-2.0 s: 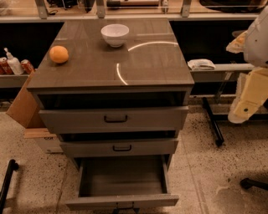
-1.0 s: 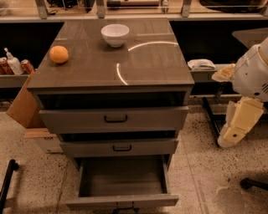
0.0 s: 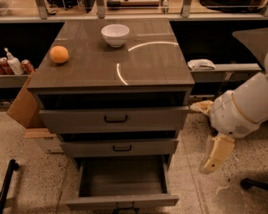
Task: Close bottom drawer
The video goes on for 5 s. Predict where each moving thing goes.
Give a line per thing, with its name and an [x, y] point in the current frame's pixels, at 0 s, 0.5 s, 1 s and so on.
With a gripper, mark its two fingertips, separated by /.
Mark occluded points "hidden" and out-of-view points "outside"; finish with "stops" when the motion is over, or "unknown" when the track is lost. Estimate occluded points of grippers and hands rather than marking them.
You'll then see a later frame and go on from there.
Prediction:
white robot gripper with yellow fingers: [191, 107]/[203, 171] [179, 125]/[191, 186] [175, 136]/[187, 197] [170, 149]/[183, 209] [168, 157]/[181, 212] [164, 169]/[178, 212] [159, 184]/[175, 212] [158, 189]/[172, 212] [156, 196]/[170, 212] [155, 205]/[167, 212] [157, 212]/[163, 212]

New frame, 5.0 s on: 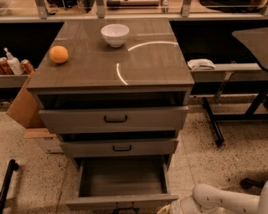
gray bottom drawer with black handle: [123, 184] [123, 184] [123, 184] [123, 183] [123, 181] [123, 180] [123, 176] [123, 173] [123, 169] [123, 167] [123, 166]
white robot gripper with yellow fingers: [157, 212]/[163, 212] [155, 212]/[159, 212] [154, 212]/[156, 212] [153, 208]/[154, 212] [152, 204]/[153, 207] [152, 203]/[153, 206] [151, 196]/[152, 199] [150, 190]/[151, 193] [149, 185]/[149, 187] [147, 181]/[148, 184] [144, 178]/[145, 181]

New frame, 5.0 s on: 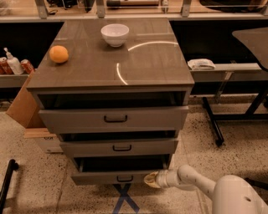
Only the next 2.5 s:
gray bottom drawer with black handle: [123, 166] [123, 165] [123, 163] [123, 162] stops
white robot gripper with yellow fingers: [144, 178]/[145, 181] [144, 177]/[145, 179] [143, 174]/[144, 177] [143, 171]/[144, 174] [143, 170]/[144, 172] [144, 169]/[144, 172]

